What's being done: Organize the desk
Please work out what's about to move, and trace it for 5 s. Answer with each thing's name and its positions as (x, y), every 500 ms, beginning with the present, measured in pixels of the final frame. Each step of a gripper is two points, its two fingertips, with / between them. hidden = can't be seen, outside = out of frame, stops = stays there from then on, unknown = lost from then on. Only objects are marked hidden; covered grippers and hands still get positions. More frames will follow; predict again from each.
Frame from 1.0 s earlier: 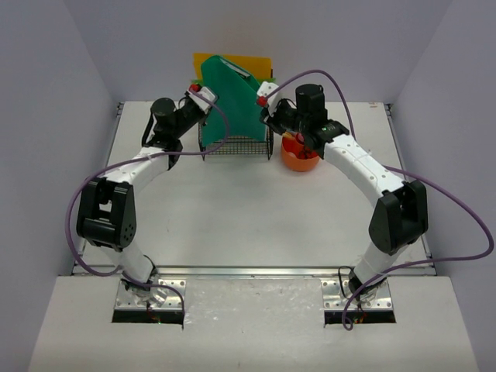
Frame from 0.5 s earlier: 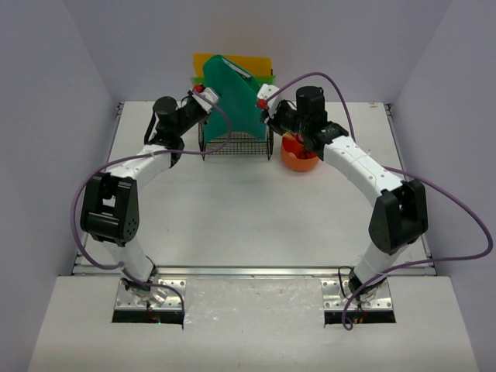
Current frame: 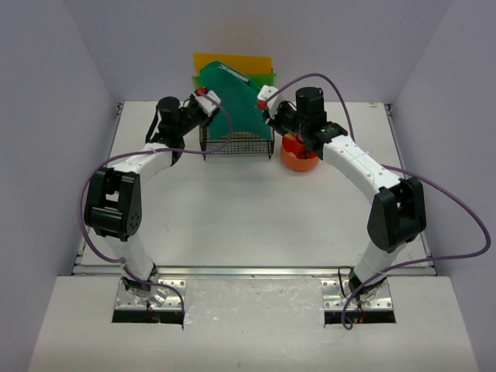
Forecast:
teal folder: (235, 103) (232, 110) (234, 116) (235, 126) (236, 123) (236, 116) (234, 107) stops
light green folder: (234, 105) (234, 106) (234, 110) (234, 114) (234, 111) (234, 106) (234, 96) stops
yellow folder: (233, 90) (233, 90) (233, 90) (233, 90) (233, 90) (233, 90) (233, 83) stops
robot's left gripper: (217, 98)/(222, 105) (202, 106)/(212, 117) (202, 107)/(215, 122) (192, 98)/(210, 116) (191, 120)/(208, 138) (193, 89)/(212, 105) (192, 72)/(213, 83) (188, 52)/(212, 64) (171, 73)/(197, 85) (167, 169)/(189, 170) (160, 176)/(184, 180)
robot's right gripper: (263, 119)/(264, 117) (258, 123)/(259, 121) (252, 125)/(263, 108) (258, 117)/(274, 94) (263, 144)/(277, 122) (257, 103)/(273, 83) (264, 83)/(284, 68) (263, 82)/(284, 67) (304, 90)/(330, 75) (321, 202)/(343, 194) (322, 199)/(345, 192)

